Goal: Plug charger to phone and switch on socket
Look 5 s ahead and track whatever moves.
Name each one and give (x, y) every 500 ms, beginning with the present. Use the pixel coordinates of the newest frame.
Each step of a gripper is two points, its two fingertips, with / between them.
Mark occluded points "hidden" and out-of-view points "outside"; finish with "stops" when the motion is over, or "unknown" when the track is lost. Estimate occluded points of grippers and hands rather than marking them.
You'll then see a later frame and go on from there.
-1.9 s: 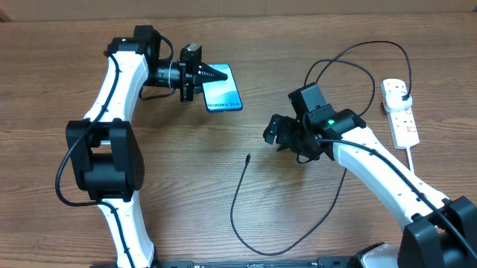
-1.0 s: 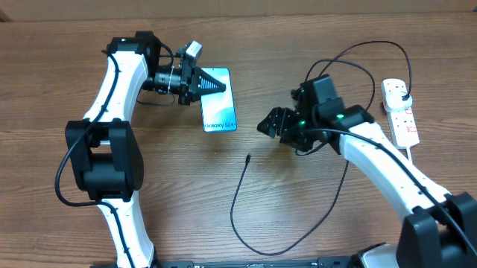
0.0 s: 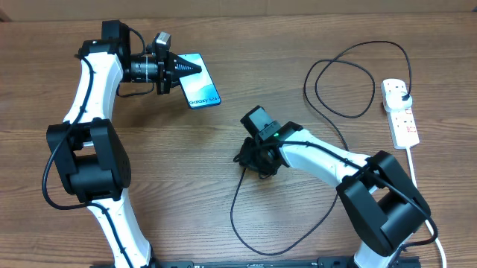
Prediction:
Galaxy phone with blue screen: (199, 80) (199, 81) (198, 82) (205, 80) (211, 78) (215, 76) (217, 75) (220, 75) (223, 77) (227, 78) (229, 79)
black charger cable plug: (247, 159) (241, 159) (241, 134) (236, 126) (232, 119) (229, 115) (229, 118) stops
robot's left gripper: (200, 70)/(200, 69) (200, 70)/(200, 70) (201, 70)/(201, 69) (215, 66)/(215, 66) (219, 63)/(219, 63) (220, 62)/(220, 62) (221, 61)/(221, 61) (232, 64)/(232, 64) (232, 64)/(232, 64) (234, 65)/(234, 65) (237, 66)/(237, 66)
robot's right gripper: (242, 163)/(251, 166) (242, 165)/(242, 165) (239, 139)/(239, 139) (222, 139)/(222, 139) (220, 136)/(220, 136) (229, 125)/(229, 125) (229, 129)/(229, 129) (229, 130)/(229, 130) (230, 128)/(230, 128) stops

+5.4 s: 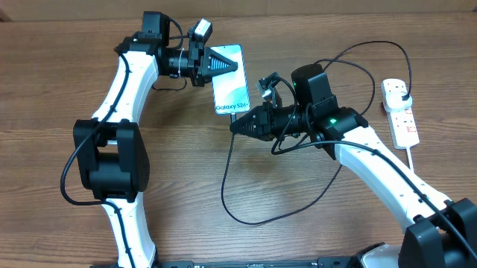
Galaxy phone with blue screen: (230, 79) (224, 83) (208, 100) (210, 118) (210, 122) stops
black charger cable plug: (233, 118) (229, 119) (211, 136) (212, 149) (212, 153) stops
robot's left gripper: (237, 66)/(237, 66) (229, 71)/(229, 70) (213, 91)/(213, 91) (216, 112)/(217, 112) (211, 116)/(220, 111) (191, 117)/(206, 113) (173, 105)/(189, 102) (151, 61)/(189, 55) stops
robot's right gripper: (233, 127)/(233, 127) (231, 122)/(242, 126) (236, 126)/(256, 132) (238, 127)/(259, 134) (239, 128)/(261, 135) (241, 130)/(263, 137) (248, 135)/(268, 139) (294, 101)/(311, 106) (419, 87)/(433, 102) (449, 96)/(453, 103) (429, 110)/(429, 110)

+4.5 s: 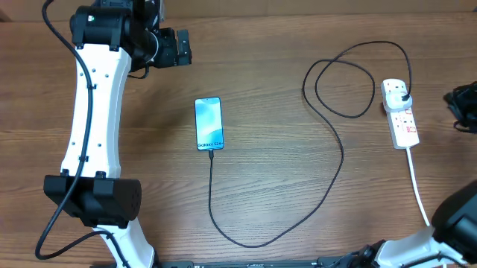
robot's right gripper: (449, 96)/(453, 103) (429, 110)/(429, 110) (421, 109)/(421, 109) (417, 110)/(417, 110) (412, 110)/(412, 110) (411, 110)/(411, 110) (410, 110)/(410, 110) (410, 111)/(410, 111) (409, 111)/(409, 111) (406, 112)/(406, 112) (416, 115)/(416, 115)

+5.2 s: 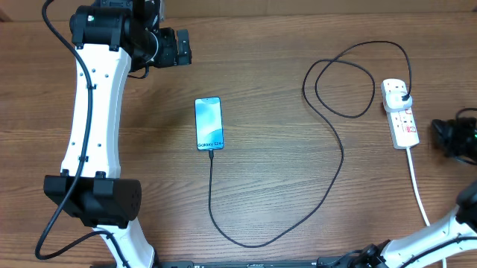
robot's left gripper: (151, 63)/(189, 56) (151, 63)/(189, 56) (151, 63)/(189, 56) (151, 63)/(189, 56) (151, 63)/(189, 56) (151, 63)/(189, 56) (151, 63)/(189, 56) (151, 63)/(189, 56) (151, 63)/(189, 56) (146, 61)/(185, 55) (128, 75)/(173, 76)
robot's right gripper: (435, 121)/(435, 121) (429, 82)/(429, 82) (343, 122)/(356, 126) (341, 128)/(377, 138) (348, 126)/(389, 125) (336, 148)/(375, 142) (332, 154)/(369, 148) stops

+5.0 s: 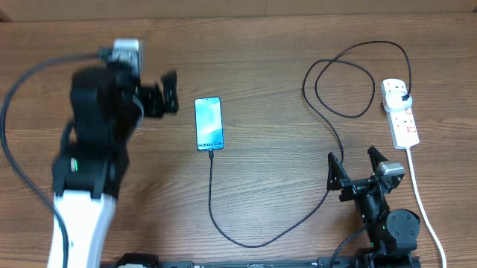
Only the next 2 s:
robot's left gripper: (128, 75)/(173, 76) (123, 141)/(165, 142) (125, 156)/(165, 155) stops

